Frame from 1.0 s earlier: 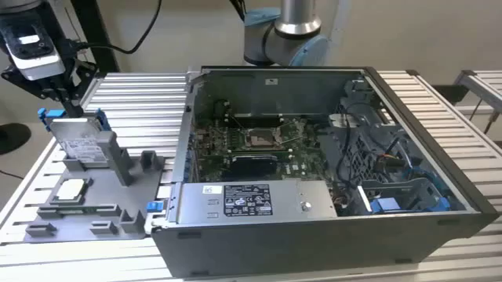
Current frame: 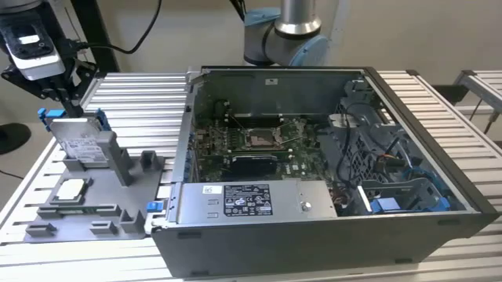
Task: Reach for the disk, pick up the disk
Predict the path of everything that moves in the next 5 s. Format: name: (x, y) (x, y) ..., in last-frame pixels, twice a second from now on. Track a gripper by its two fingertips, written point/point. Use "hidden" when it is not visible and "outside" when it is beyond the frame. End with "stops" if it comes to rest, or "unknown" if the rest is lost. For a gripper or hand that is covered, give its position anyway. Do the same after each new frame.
gripper: (81, 116)/(81, 116) (81, 115)/(81, 115) (80, 110)/(80, 110) (71, 107)/(71, 107) (58, 106)/(58, 106) (52, 104)/(52, 104) stops

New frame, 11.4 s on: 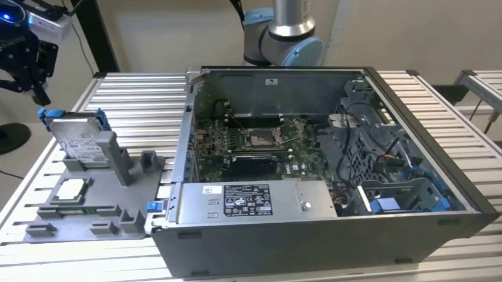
gripper: (44, 104)/(44, 104) (44, 104)/(44, 104) (44, 104)/(44, 104) (44, 104)/(44, 104) (47, 105)/(47, 105) (48, 105)/(48, 105) (57, 85)/(30, 115) (57, 85)/(30, 115) (58, 86)/(31, 116) (60, 90)/(34, 121) (63, 94)/(37, 124)

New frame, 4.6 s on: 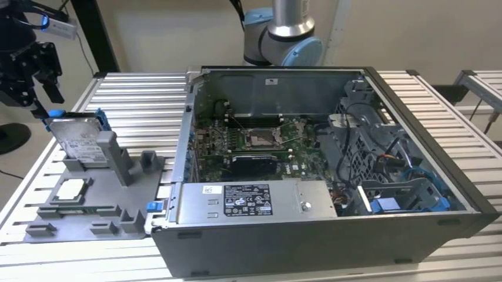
gripper: (61, 91)/(35, 121) (63, 94)/(38, 125) (65, 98)/(41, 128) (68, 101)/(44, 131) (70, 104)/(47, 134) (72, 107)/(50, 137) (74, 110)/(52, 140) (76, 114)/(55, 144) (78, 117)/(57, 147) (79, 120)/(59, 150) (80, 121)/(59, 151)

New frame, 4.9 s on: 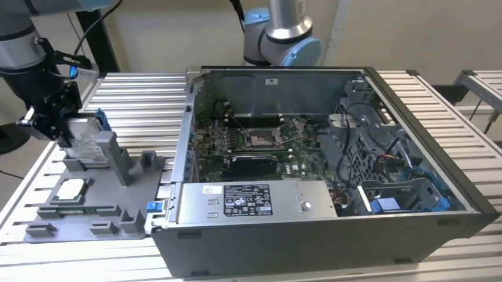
hard disk in blue caddy: (83, 139) (82, 137) (81, 135) (80, 133) (76, 125) (72, 117) (69, 110) (64, 99) (60, 88) (56, 80) (52, 72)
gripper: (80, 121)/(59, 151) (73, 140)/(73, 140) (73, 139)/(73, 139) (69, 133)/(69, 133) (64, 125)/(64, 125) (59, 116)/(59, 116) (53, 107)/(53, 107) (48, 97)/(48, 97) (42, 87)/(42, 87) (39, 84)/(39, 84) (35, 76)/(35, 76)

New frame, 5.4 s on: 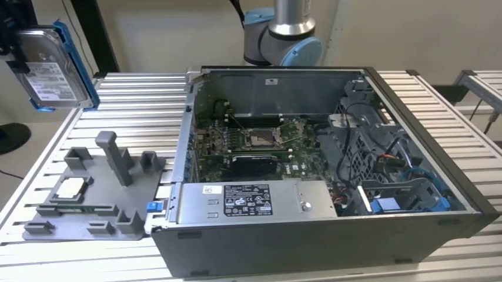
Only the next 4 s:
hard disk in blue caddy: (49, 67) (46, 62) (43, 57) (41, 52) (37, 46) (33, 39) (30, 34) stops
gripper: (30, 68)/(30, 68) (26, 62)/(26, 62) (24, 57)/(24, 57) (20, 51)/(20, 51) (16, 45)/(16, 45) (14, 41)/(14, 41) (10, 34)/(10, 34) (8, 31)/(8, 31) (8, 31)/(8, 31)

